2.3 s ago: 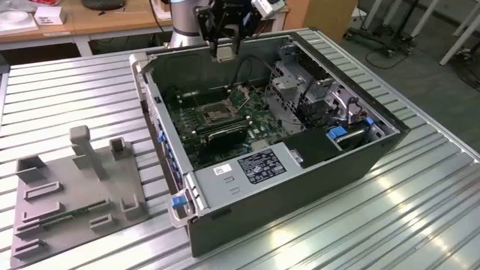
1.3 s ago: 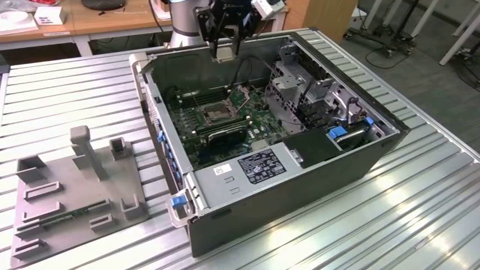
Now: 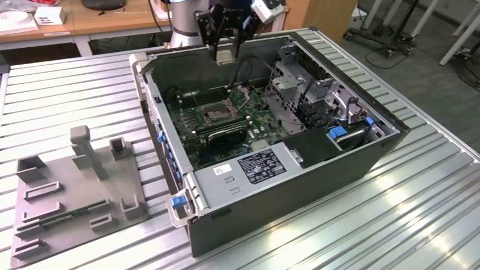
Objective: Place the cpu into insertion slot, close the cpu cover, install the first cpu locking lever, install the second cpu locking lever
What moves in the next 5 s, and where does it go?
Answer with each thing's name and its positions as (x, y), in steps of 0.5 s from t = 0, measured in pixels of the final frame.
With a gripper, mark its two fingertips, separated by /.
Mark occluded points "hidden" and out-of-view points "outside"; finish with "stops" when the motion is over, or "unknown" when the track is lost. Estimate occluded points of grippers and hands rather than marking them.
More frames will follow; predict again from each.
silver cpu chip: (224, 57) (224, 61) (224, 63) (225, 65) (226, 67) (226, 71) (226, 74) (226, 77) stops
gripper: (233, 58)/(215, 60) (233, 61)/(215, 64) (232, 64)/(215, 67) (233, 65)/(215, 68) (234, 67)/(216, 70) (234, 71)/(216, 74) (234, 74)/(216, 77) (233, 77)/(216, 80) stops

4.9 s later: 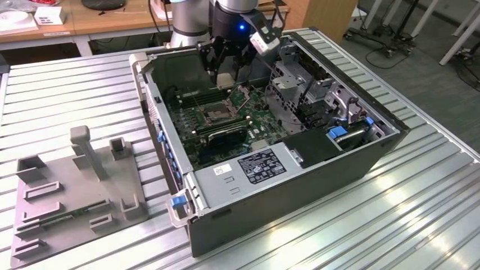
silver cpu chip: (225, 80) (225, 81) (224, 83) (224, 83) (224, 85) (223, 87) (222, 89) (221, 92) (221, 94) stops
gripper: (233, 80)/(216, 84) (233, 81)/(216, 84) (232, 82)/(216, 85) (232, 83)/(216, 86) (232, 84)/(215, 87) (231, 85)/(214, 89) (229, 88)/(213, 91) (229, 90)/(212, 94) (228, 93)/(212, 96) stops

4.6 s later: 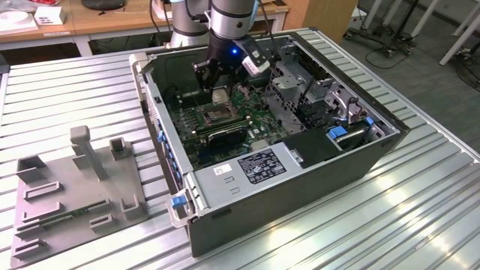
silver cpu chip: (221, 96) (221, 96) (221, 97) (222, 98) (222, 99) (222, 101) (222, 102) stops

